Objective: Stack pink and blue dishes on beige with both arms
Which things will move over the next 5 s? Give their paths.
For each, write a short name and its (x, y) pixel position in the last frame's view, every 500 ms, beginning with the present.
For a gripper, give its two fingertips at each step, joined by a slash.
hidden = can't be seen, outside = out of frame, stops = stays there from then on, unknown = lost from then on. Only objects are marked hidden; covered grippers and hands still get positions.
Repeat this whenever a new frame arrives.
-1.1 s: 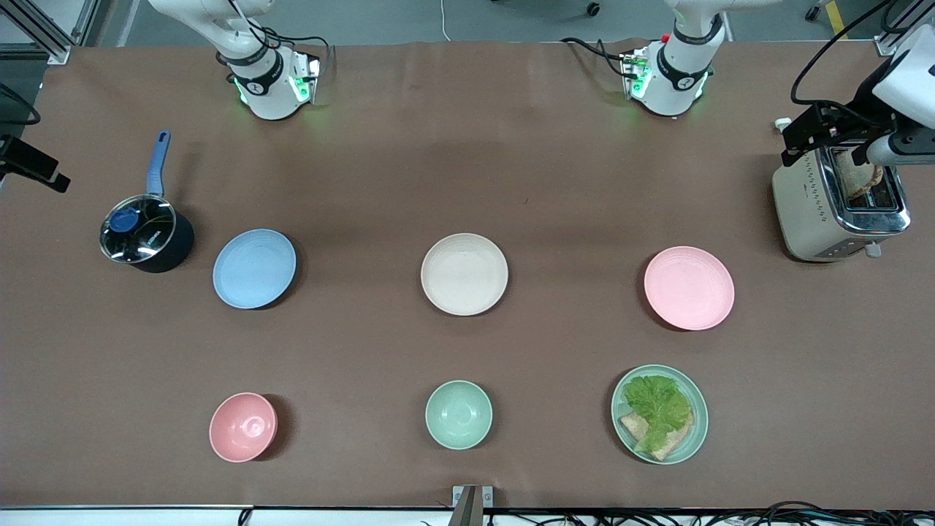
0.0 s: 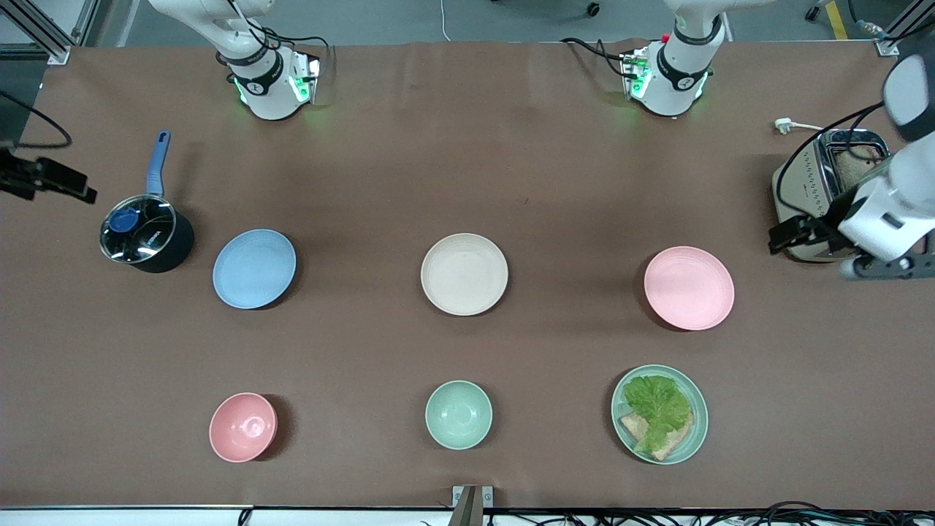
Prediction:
pink plate: (690, 288) (690, 288) (690, 288) (690, 288) (691, 289) (673, 291) (593, 285) (509, 279) (483, 277) (476, 275) (468, 274)
blue plate: (254, 269) (254, 269) (254, 269) (254, 269) (254, 269) (247, 272) (188, 272) (210, 286) (269, 285) (334, 276) (399, 267)
robot's left gripper: (774, 247)/(829, 245) (749, 283)/(795, 287) (741, 303)/(780, 314) (726, 304)/(754, 313) (726, 306)/(733, 309) (730, 306)/(732, 306) (642, 295)/(644, 295) (541, 281)/(543, 281) (514, 279)/(519, 280) (541, 309)/(574, 310) (695, 307)/(754, 305)
robot's right gripper: (36, 194)/(92, 197) (122, 270)/(163, 265) (162, 294)/(194, 284) (194, 291)/(219, 281) (212, 285)/(221, 281) (218, 281)/(219, 281) (151, 281)/(152, 281) (159, 287)/(161, 286) (218, 295)/(220, 296) (279, 274)/(280, 274) (350, 263)/(351, 263)

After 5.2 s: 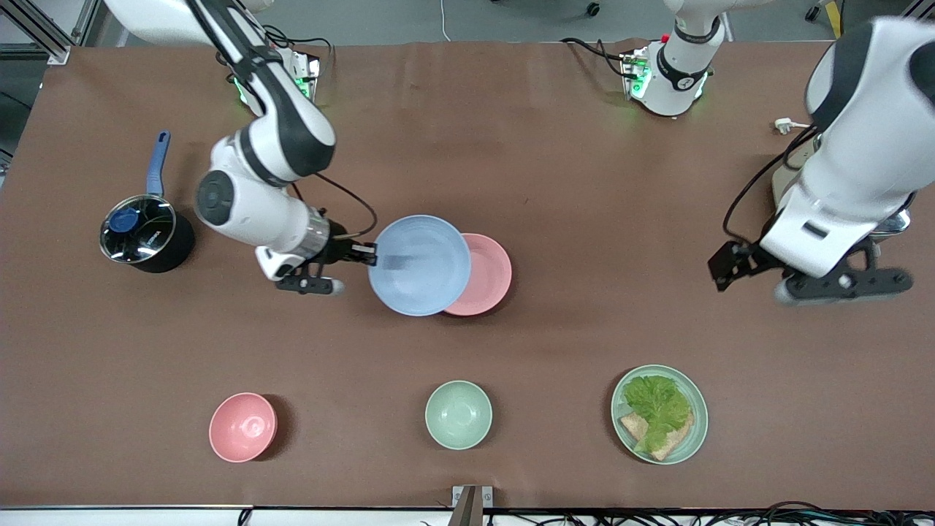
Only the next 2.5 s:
blue plate: (419, 264) (452, 264) (471, 264) stops
robot's left gripper: (721, 284)/(783, 279) (778, 209)/(845, 207) (794, 182)/(859, 181) (789, 176)/(854, 176) stops
robot's right gripper: (374, 261)/(375, 261) (422, 266)/(423, 266) (427, 258)/(429, 258) (425, 258)/(429, 259) (400, 265)/(428, 267) (263, 266)/(305, 273)

